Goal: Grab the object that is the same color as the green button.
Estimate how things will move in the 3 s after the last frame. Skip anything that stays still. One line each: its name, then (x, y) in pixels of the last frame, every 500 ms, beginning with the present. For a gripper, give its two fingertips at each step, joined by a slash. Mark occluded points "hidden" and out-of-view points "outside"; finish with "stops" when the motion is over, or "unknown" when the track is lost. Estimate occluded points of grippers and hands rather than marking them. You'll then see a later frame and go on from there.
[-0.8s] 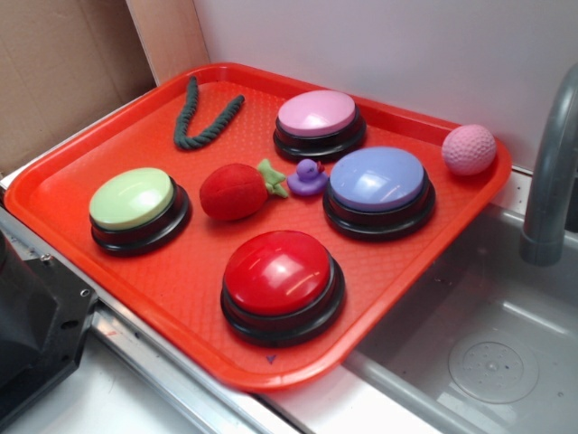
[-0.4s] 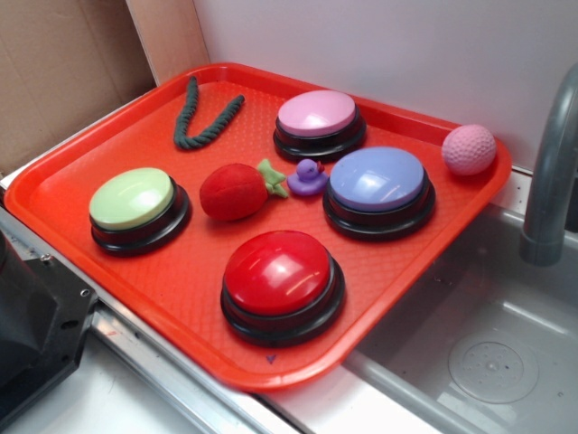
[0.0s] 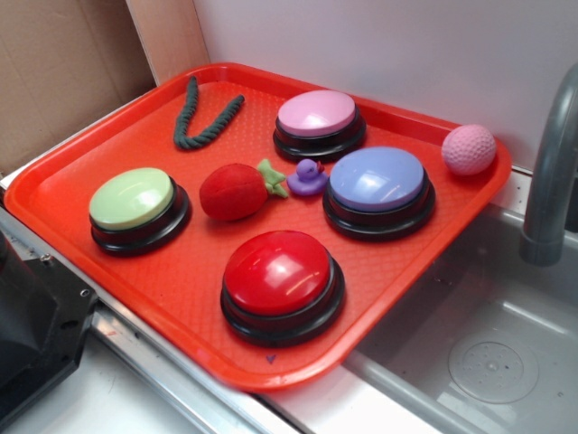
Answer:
robot's right gripper: outside (116, 4)/(115, 38) (194, 90)/(177, 125) (178, 109)/(170, 143) (201, 131)/(194, 163) (213, 136)/(207, 167) (197, 142)/(198, 158)

